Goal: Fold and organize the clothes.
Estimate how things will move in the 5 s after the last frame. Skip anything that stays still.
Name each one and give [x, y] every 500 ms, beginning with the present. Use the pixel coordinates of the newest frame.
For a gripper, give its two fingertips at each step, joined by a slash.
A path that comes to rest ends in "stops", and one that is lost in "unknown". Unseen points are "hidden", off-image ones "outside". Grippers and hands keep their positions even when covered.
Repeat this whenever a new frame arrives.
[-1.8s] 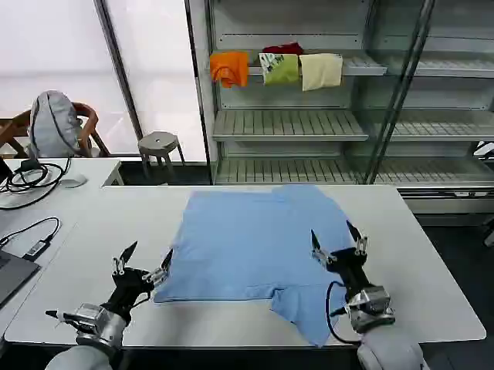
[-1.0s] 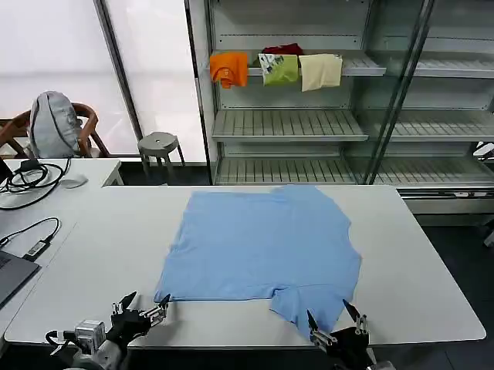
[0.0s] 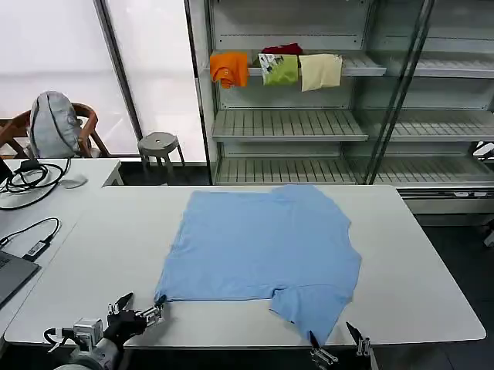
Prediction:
light blue T-shirt: [266, 251] [265, 251] [265, 251] [266, 246] [267, 237] [265, 231] stops
robot's left gripper: [149, 297]/[150, 297] [152, 298]/[152, 298] [160, 295]/[160, 295] [163, 263]/[163, 264] [169, 242]/[169, 242] [173, 239]/[173, 239] [170, 240]/[170, 240] [162, 240]/[185, 241] [156, 243]/[180, 244] [158, 255]/[179, 256] [168, 260]/[169, 260]
robot's right gripper: [324, 329]/[324, 329] [320, 333]/[320, 333] [319, 317]/[319, 317] [320, 270]/[320, 270] [319, 240]/[319, 240] [322, 231]/[322, 231] [323, 228]/[323, 228] [312, 229]/[337, 224] [319, 236]/[345, 231] [328, 255]/[354, 250] [340, 262]/[340, 262]

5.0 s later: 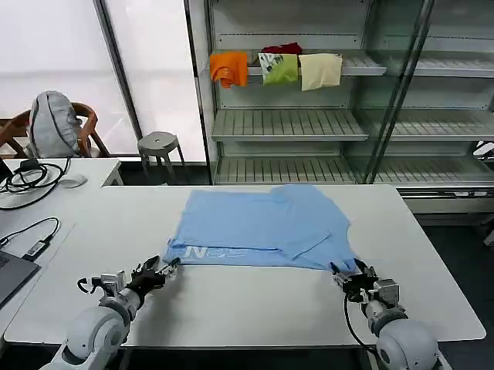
light blue T-shirt: [264, 230] [265, 230] [262, 242] [258, 254] [255, 268] [254, 273] stops
robot's left gripper: [168, 260]/[169, 260] [174, 262]/[174, 262] [169, 271]/[169, 271] [158, 293]/[158, 293] [138, 309]/[154, 312] [124, 304]/[153, 311] [124, 267]/[153, 274] [134, 238]/[161, 243] [149, 225]/[172, 228] [159, 220]/[180, 223] [162, 221]/[183, 224]
robot's right gripper: [340, 262]/[340, 262] [339, 267]/[339, 267] [335, 280]/[335, 280] [337, 298]/[337, 298] [339, 312]/[339, 312] [326, 312]/[357, 302] [330, 264]/[360, 257] [312, 210]/[338, 206] [299, 189]/[323, 187] [294, 200]/[316, 198] [291, 203]/[312, 202]

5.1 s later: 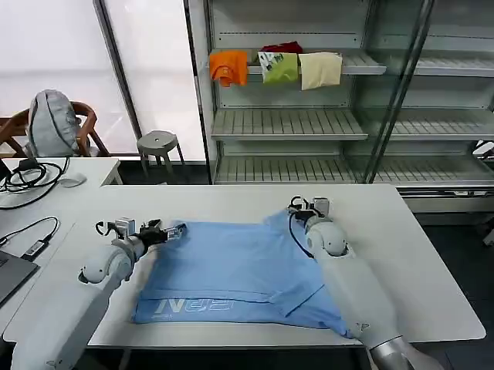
light blue T-shirt: [252, 274] [252, 274] [251, 274] [251, 274] [251, 274] [250, 276] [248, 282] [248, 287] stops
robot's left gripper: [166, 221]/[181, 223] [175, 223]/[175, 224] [177, 225]/[177, 225] [173, 223]/[173, 223] [170, 222]/[171, 222] [168, 227]/[169, 227] [164, 237]/[165, 237] [161, 250]/[162, 250] [159, 257]/[160, 257] [146, 260]/[170, 266] [141, 256]/[166, 262]
robot's right gripper: [290, 204]/[311, 203] [299, 206]/[299, 206] [297, 207]/[297, 207] [300, 202]/[300, 202] [305, 202]/[305, 202] [315, 211]/[315, 211] [316, 227]/[316, 227] [318, 239]/[318, 239] [320, 243]/[320, 243] [314, 247]/[326, 245] [309, 249]/[336, 243]

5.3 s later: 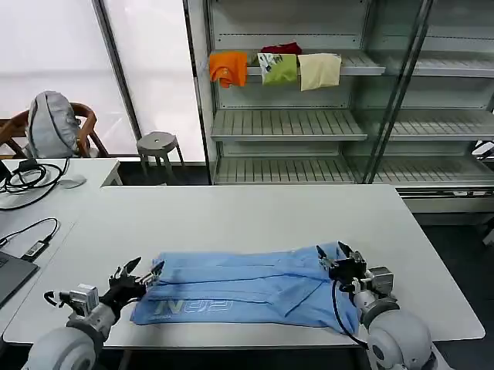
light blue T-shirt: [249, 289] [249, 289] [249, 289] [245, 289] [241, 288] [238, 288] [190, 285] [205, 284] [221, 288] [227, 288] [232, 288]
robot's left gripper: [139, 261]/[166, 265] [136, 279]/[164, 276] [137, 283]/[165, 279] [157, 285]/[158, 285] [160, 285]/[160, 285] [147, 279]/[147, 279] [98, 259]/[98, 259] [132, 244]/[132, 244] [201, 255]/[201, 255] [229, 249]/[229, 249] [244, 251]/[244, 251]
robot's right gripper: [315, 244]/[342, 239] [320, 242]/[349, 237] [323, 242]/[352, 237] [324, 244]/[353, 239] [324, 245]/[353, 240] [322, 244]/[351, 238] [322, 242]/[350, 237] [331, 243]/[361, 239] [344, 240]/[374, 236] stops

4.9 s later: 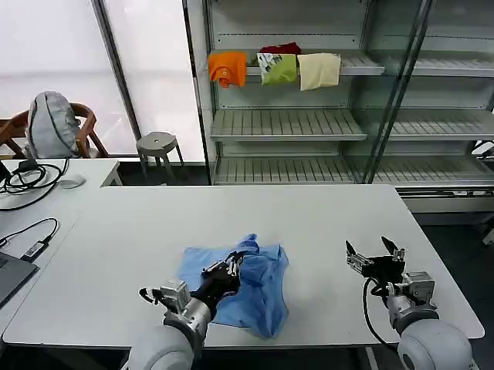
light blue T-shirt: [232, 288] [233, 288] [233, 288] [234, 288] [234, 288] [234, 288] [233, 288] [229, 286] [124, 271] [70, 259] [140, 264]
robot's left gripper: [242, 252]/[243, 252] [248, 248]/[248, 248] [251, 250]/[278, 251] [228, 234]/[255, 234] [187, 263]/[213, 262] [188, 272]/[192, 272] [197, 279]/[197, 279] [193, 273]/[193, 273] [100, 251]/[100, 251] [33, 212]/[34, 212] [177, 253]/[178, 253]
robot's right gripper: [346, 238]/[376, 234] [346, 237]/[377, 233] [346, 236]/[377, 232] [346, 230]/[376, 226] [341, 230]/[371, 226] [341, 231]/[372, 226] [340, 231]/[371, 226] [339, 231]/[369, 226] [327, 229]/[357, 224] [325, 228]/[355, 223] [335, 232]/[366, 227]

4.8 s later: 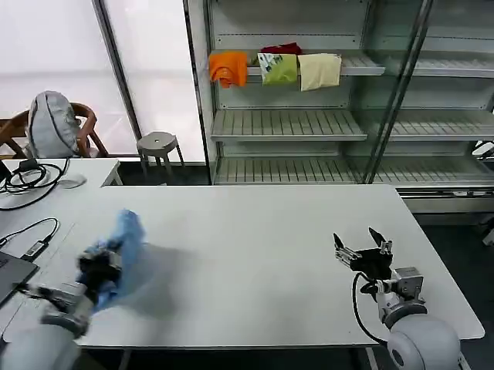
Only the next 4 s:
light blue T-shirt: [114, 261] [178, 269] [209, 269] [233, 274] stops
robot's left gripper: [121, 238]/[122, 238] [214, 248]/[214, 248] [235, 242]/[262, 243] [277, 242]/[306, 242] [198, 209]/[226, 212] [137, 201]/[167, 207] [117, 200]/[148, 208] [117, 200]/[149, 208] unknown
robot's right gripper: [334, 231]/[364, 226] [340, 229]/[371, 224] [354, 219]/[386, 214] [361, 211]/[393, 205] [350, 205]/[382, 200] [336, 208]/[366, 203] [328, 211]/[358, 205] [332, 207]/[362, 201] unknown

